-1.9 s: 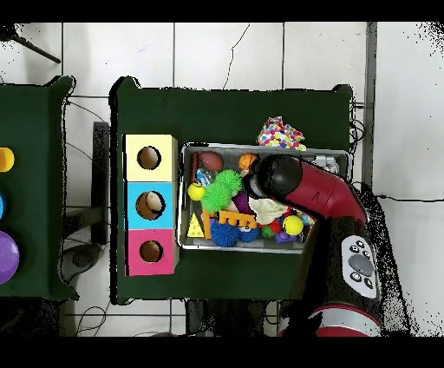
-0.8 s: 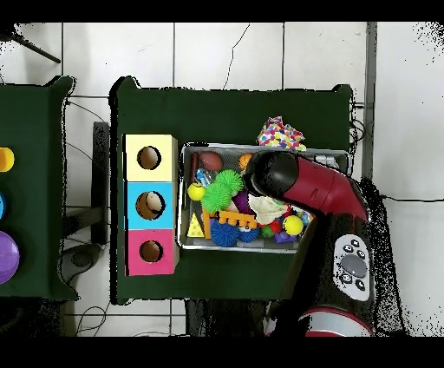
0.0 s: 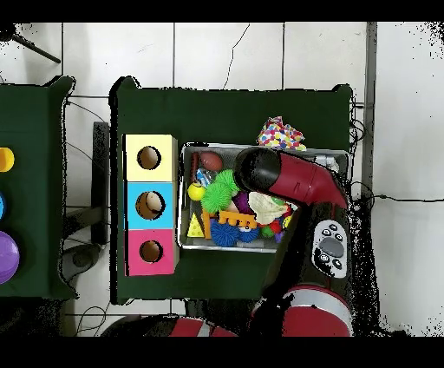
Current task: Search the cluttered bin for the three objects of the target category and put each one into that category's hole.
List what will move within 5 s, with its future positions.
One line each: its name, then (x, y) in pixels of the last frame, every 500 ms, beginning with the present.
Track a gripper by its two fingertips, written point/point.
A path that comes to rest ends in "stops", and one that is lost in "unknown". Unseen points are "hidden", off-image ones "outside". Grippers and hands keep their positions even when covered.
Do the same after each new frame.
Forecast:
cream cloth: (268, 204) (268, 204) (268, 204) (268, 204) (268, 204) (269, 205) (267, 206) hidden (248, 192) (229, 192) (223, 197)
small basketball: hidden hidden (248, 162) (248, 162) (248, 162) (248, 162) (247, 162) (238, 162) (235, 160) stops
wooden cube: hidden hidden (267, 163) (267, 163) (267, 163) (267, 163) (267, 163) (256, 162) (253, 164) stops
small metal can: hidden hidden hidden hidden hidden hidden (248, 179) (240, 176) (221, 162) stops
gripper: (264, 161)/(273, 172) (258, 165)/(267, 174) (261, 179)/(270, 188) (265, 184)/(274, 193) (265, 185)/(273, 194) (273, 190)/(273, 190) (267, 190)/(267, 190) (244, 190)/(244, 190) (217, 190)/(217, 190) (188, 200)/(188, 200) (181, 207)/(181, 207)

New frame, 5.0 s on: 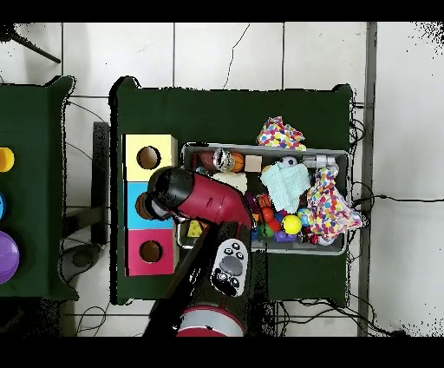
gripper: (181, 207)/(181, 207) (184, 207)/(184, 207) (205, 215)/(205, 215) (216, 217)/(218, 220) (215, 212)/(223, 222) (209, 213)/(217, 224) (211, 208)/(218, 220) (237, 179)/(245, 191) (255, 159)/(263, 170) (258, 167)/(266, 177) (257, 170)/(266, 181)

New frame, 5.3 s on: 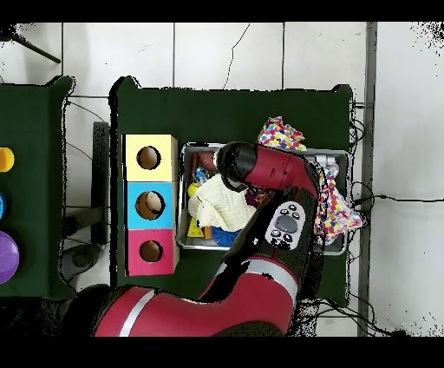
gripper: (257, 174)/(266, 184) (258, 187)/(266, 197) (261, 194)/(268, 203) (266, 197)/(274, 206) (267, 199)/(275, 208) (270, 197)/(277, 206) (273, 201)/(273, 202) (271, 198)/(271, 198) (267, 179)/(268, 180) (275, 174)/(275, 174) (265, 172)/(265, 172)

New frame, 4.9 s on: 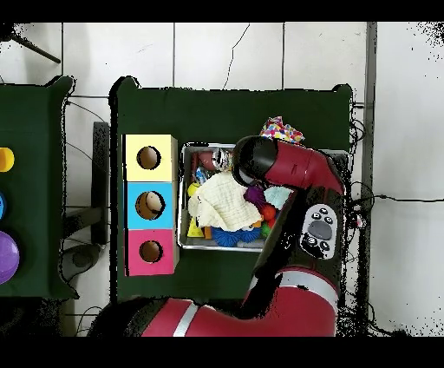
gripper: (268, 172)/(268, 173) (250, 171)/(250, 171) (226, 188)/(226, 188) (207, 206)/(207, 207) (197, 216)/(198, 217) (183, 238)/(183, 238) (168, 252)/(168, 252) (160, 251)/(160, 251) (158, 246)/(158, 246) stops

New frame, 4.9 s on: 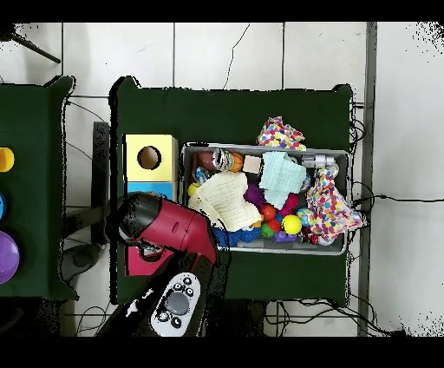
gripper: (157, 243)/(157, 244) (157, 243)/(157, 244) (155, 238)/(158, 252) (153, 237)/(156, 251) (144, 249)/(146, 264) (139, 252)/(142, 268) (141, 260)/(141, 260) (147, 265)/(147, 265) (157, 252)/(157, 252) (156, 249)/(156, 249) (156, 249)/(156, 249)

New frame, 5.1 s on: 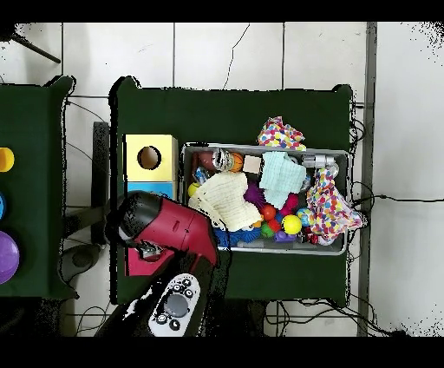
gripper: (156, 247)/(156, 247) (157, 242)/(157, 242) (152, 254)/(152, 254) (158, 254)/(158, 254) (167, 250)/(167, 250) (166, 254)/(166, 254) (171, 248)/(171, 248) (169, 235)/(169, 235) (165, 238)/(165, 238) stops

